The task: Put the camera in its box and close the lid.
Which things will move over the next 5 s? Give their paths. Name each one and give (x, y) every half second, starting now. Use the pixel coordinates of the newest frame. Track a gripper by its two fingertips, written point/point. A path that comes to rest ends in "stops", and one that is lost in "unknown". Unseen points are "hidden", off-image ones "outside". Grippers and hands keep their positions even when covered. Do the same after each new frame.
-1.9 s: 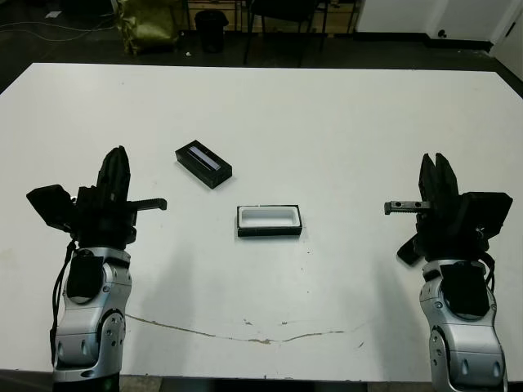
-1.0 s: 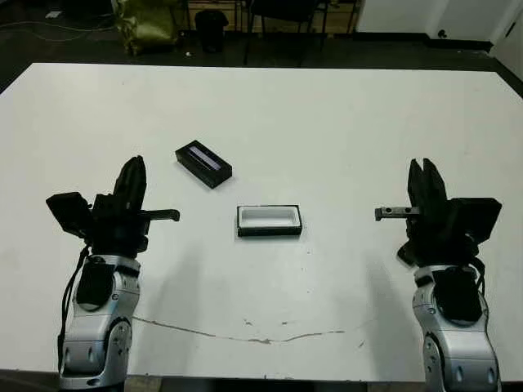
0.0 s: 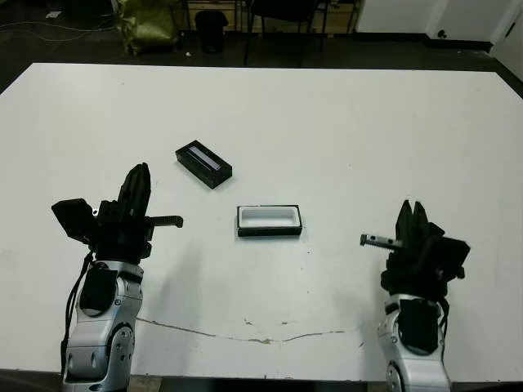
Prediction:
right gripper: (406, 199)/(418, 201) (382, 207)/(420, 213) (371, 191)/(447, 207) (398, 177)/(461, 194) (435, 167)/(468, 173) (463, 163)/(477, 159) (481, 160)/(491, 152) (475, 177)/(480, 167) (455, 206)/(457, 197) (449, 224)/(448, 214) (447, 239)/(446, 230)

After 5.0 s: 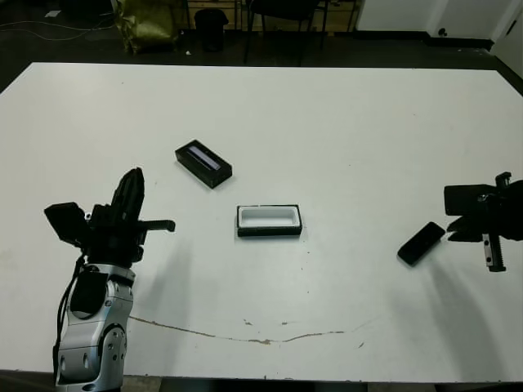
small black camera: (421, 243) (421, 243) (421, 243) (421, 243) (420, 243) (417, 241) (409, 237) (400, 234) (389, 232) (372, 230) (360, 229)
right gripper: (447, 239)/(446, 230) (449, 250)/(446, 241) (450, 253)/(448, 244) (451, 257)/(449, 248) (439, 256)/(438, 248) (431, 247)/(430, 239) (418, 236)/(418, 228) (407, 233)/(407, 226) (395, 231)/(394, 224) (377, 225)/(376, 218) (365, 216)/(364, 210)

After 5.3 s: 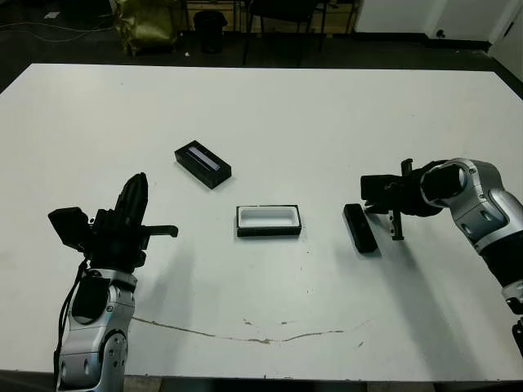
right gripper: (364, 212)/(364, 204) (356, 208)/(357, 201) (348, 205)/(349, 198) (373, 175)/(376, 168) (405, 138)/(412, 131) (387, 174)/(395, 170) (375, 198)/(384, 192) (363, 220)/(381, 203) (351, 235)/(388, 200) (341, 240)/(386, 203) (336, 245)/(381, 212)

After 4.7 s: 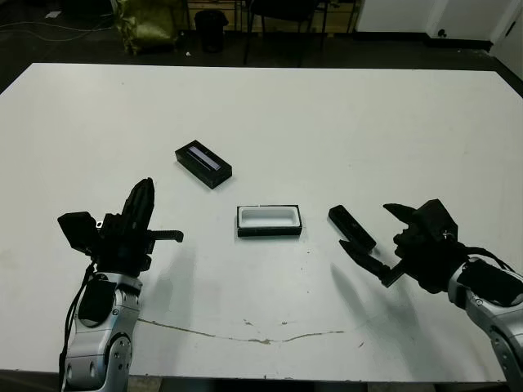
small black camera: (352, 229) (352, 229) (352, 229) (352, 229) (350, 230) (351, 226) (361, 204) (350, 144) (315, 158) (283, 174) (275, 188)
right gripper: (339, 240)/(382, 206) (333, 248)/(381, 216) (333, 248)/(377, 219) (333, 248)/(373, 223) (341, 241)/(360, 229) (345, 239)/(364, 226) (356, 217)/(375, 203) (350, 162)/(365, 142) (320, 173)/(326, 153) (292, 185)/(290, 165) (287, 198)/(283, 178)

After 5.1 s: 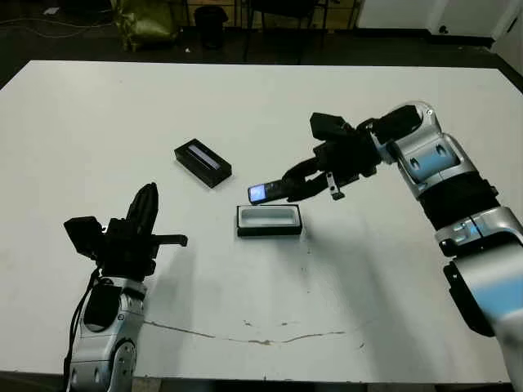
small black camera: (275, 190) (273, 205) (271, 211) (269, 212) (267, 212) (267, 211) (268, 211) (272, 213) (273, 214) (270, 214) (267, 215)
right gripper: (287, 200)/(282, 180) (284, 215)/(280, 194) (282, 221)/(277, 200) (279, 222)/(275, 202) (278, 222)/(274, 201) (278, 221)/(274, 201) (278, 220)/(274, 200) (283, 222)/(278, 202) (284, 223)/(279, 204) (280, 223)/(276, 204) (277, 224)/(273, 204)

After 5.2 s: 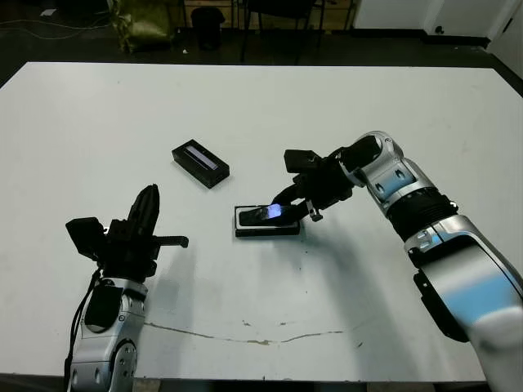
left gripper: (150, 186)/(156, 185) (150, 187)/(156, 185) (150, 187)/(156, 185) (151, 187)/(157, 186) (148, 177)/(154, 176) (148, 102)/(155, 103) (171, 77)/(175, 81) (199, 69)/(198, 74) (203, 108)/(202, 114) (206, 132)/(205, 137) (208, 142)/(206, 148)
right gripper: (275, 224)/(271, 204) (279, 248)/(263, 204) (278, 247)/(261, 196) (275, 201)/(275, 148) (300, 157)/(321, 122) (330, 160)/(342, 148) (343, 171)/(351, 165) (351, 182)/(360, 176) (351, 188)/(360, 183) (351, 195)/(360, 190) (350, 200)/(359, 195)

